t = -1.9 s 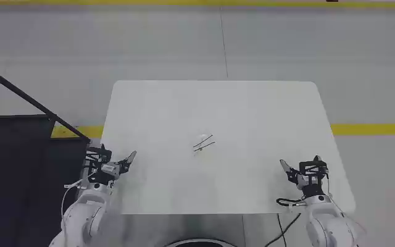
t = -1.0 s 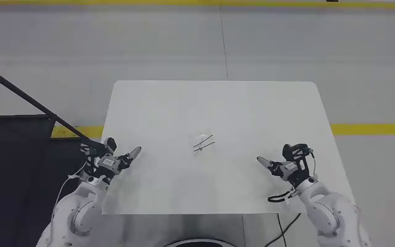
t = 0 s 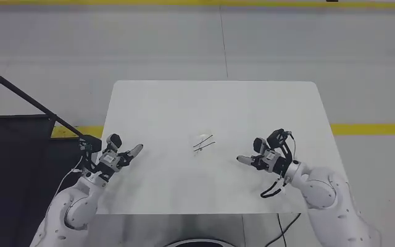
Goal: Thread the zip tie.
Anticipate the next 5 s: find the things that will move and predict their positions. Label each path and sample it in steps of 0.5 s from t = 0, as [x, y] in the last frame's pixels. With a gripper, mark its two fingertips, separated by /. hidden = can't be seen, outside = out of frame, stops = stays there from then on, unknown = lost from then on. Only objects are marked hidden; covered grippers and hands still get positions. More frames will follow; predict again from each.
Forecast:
black zip tie: [204, 146] [204, 146] [204, 146] [204, 146] [204, 146] [204, 146] [204, 146] [204, 146] [205, 146] [211, 145] [204, 168]
robot's left gripper: [115, 136]/[143, 147] [131, 136]/[148, 143] [135, 139]/[147, 142] [137, 141]/[150, 141] [137, 141]/[150, 141] [137, 141]/[150, 141] [137, 141]/[150, 141] [137, 141]/[150, 141] [137, 141]/[150, 141] [138, 139]/[150, 141] [161, 143]/[167, 160]
robot's right gripper: [237, 160]/[255, 141] [231, 150]/[235, 141] [230, 147]/[234, 141] [218, 140]/[228, 141] [214, 139]/[222, 139] [214, 139]/[218, 140] [213, 139]/[215, 140] [211, 140]/[214, 140] [213, 139]/[213, 139] [220, 136]/[220, 136] [212, 158]/[212, 158]

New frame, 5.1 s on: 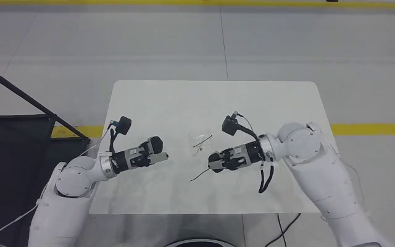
black zip tie: [202, 174] [199, 177] [198, 177] [197, 177] [197, 177] [196, 176] [195, 175] [190, 166] [186, 156] [189, 156] [192, 156]
robot's left gripper: [161, 141]/[167, 157] [170, 149]/[172, 169] [189, 161]/[190, 190] [194, 173]/[194, 183] [195, 174]/[194, 186] [195, 176]/[195, 184] [194, 179]/[194, 179] [192, 169]/[192, 169] [187, 154]/[187, 155] [191, 155]/[191, 156] [194, 156]/[194, 156]
robot's right gripper: [208, 166]/[208, 166] [206, 170]/[206, 169] [203, 170]/[203, 170] [202, 169]/[202, 169] [201, 169]/[201, 169] [200, 169]/[200, 169] [200, 169]/[200, 169] [207, 170]/[206, 154] [211, 164]/[210, 148] [205, 151]/[208, 139] [195, 146]/[198, 139]

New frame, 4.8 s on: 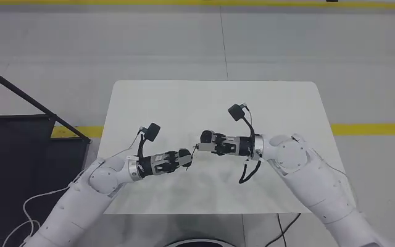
black zip tie: [191, 157] [193, 156] [193, 155] [193, 155] [193, 153] [191, 155] [190, 156] [188, 149] [186, 143] stops
robot's left gripper: [193, 156]/[193, 156] [194, 155]/[194, 155] [194, 154]/[194, 154] [194, 154]/[194, 155] [192, 150]/[193, 157] [193, 149]/[194, 156] [193, 152]/[193, 152] [186, 140]/[186, 140] [188, 138]/[189, 138] stops
robot's right gripper: [199, 148]/[202, 138] [195, 144]/[197, 140] [195, 142]/[196, 140] [195, 140]/[195, 140] [194, 141]/[194, 141] [191, 143]/[191, 143] [190, 143]/[191, 143] [199, 150]/[203, 141] [188, 162]/[194, 148] [184, 160]/[188, 152] [182, 157]/[185, 152]

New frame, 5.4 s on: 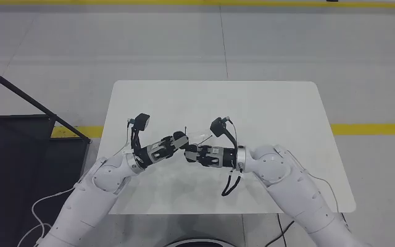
black zip tie: [186, 142] [187, 141] [188, 145] [187, 150] [187, 150] [187, 150] [187, 150] [186, 150] [186, 150] [185, 149] [178, 153]
robot's left gripper: [188, 136]/[188, 137] [185, 131]/[185, 141] [181, 134]/[180, 143] [187, 139]/[187, 146] [188, 140]/[188, 146] [189, 142]/[189, 144] [189, 143]/[189, 143] [188, 140]/[188, 145] [188, 141]/[188, 143] [188, 141]/[188, 141] [179, 143]/[179, 144]
robot's right gripper: [184, 154]/[184, 154] [185, 153]/[185, 153] [187, 160]/[187, 160] [187, 165]/[187, 164] [187, 164]/[187, 163] [187, 163]/[187, 163] [187, 163]/[187, 163] [187, 164]/[187, 164] [187, 164]/[187, 164] [186, 163]/[187, 162] [199, 147]/[213, 138]

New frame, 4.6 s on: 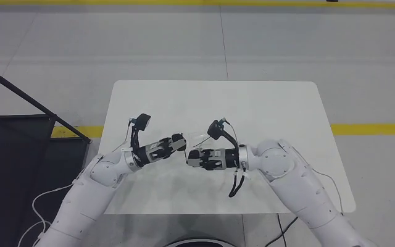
black zip tie: [185, 148] [177, 154] [177, 157] [175, 155] [175, 155] [175, 155] [175, 155] [174, 151] [173, 147] [176, 148] [180, 146]
black zip tie: [203, 141] [203, 141] [203, 141] [203, 141] [203, 141] [203, 141] [203, 141] [204, 137] [206, 133] [212, 140] [212, 143]
robot's left gripper: [186, 140]/[186, 140] [179, 147]/[179, 147] [179, 150]/[179, 150] [177, 148]/[177, 148] [177, 148]/[177, 148] [177, 148]/[177, 148] [177, 148]/[177, 148] [177, 148]/[177, 148] [174, 140]/[174, 140] [178, 142]/[178, 142] [179, 140]/[179, 140]
robot's right gripper: [186, 163]/[188, 158] [199, 146]/[215, 138] [199, 140]/[216, 135] [202, 142]/[222, 134] [205, 137]/[217, 134] [205, 136]/[215, 133] [207, 135]/[212, 134] [209, 131]/[210, 131] [214, 127]/[215, 127] [223, 138]/[224, 138] [224, 138]/[224, 138]

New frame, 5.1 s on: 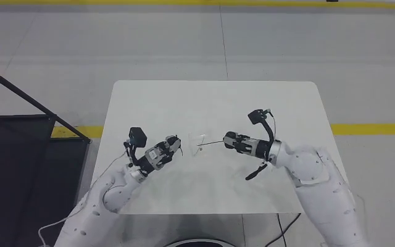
black zip tie: [180, 145] [184, 143] [189, 142] [194, 142] [198, 141] stops
robot's left gripper: [180, 139]/[180, 139] [186, 137]/[186, 137] [188, 138]/[188, 139] [193, 137]/[194, 137] [198, 138]/[198, 138] stops
robot's right gripper: [223, 138]/[223, 138] [229, 136]/[229, 136] [230, 135]/[230, 135] [228, 138]/[228, 138] [228, 140]/[228, 140] [227, 139]/[227, 139] stops

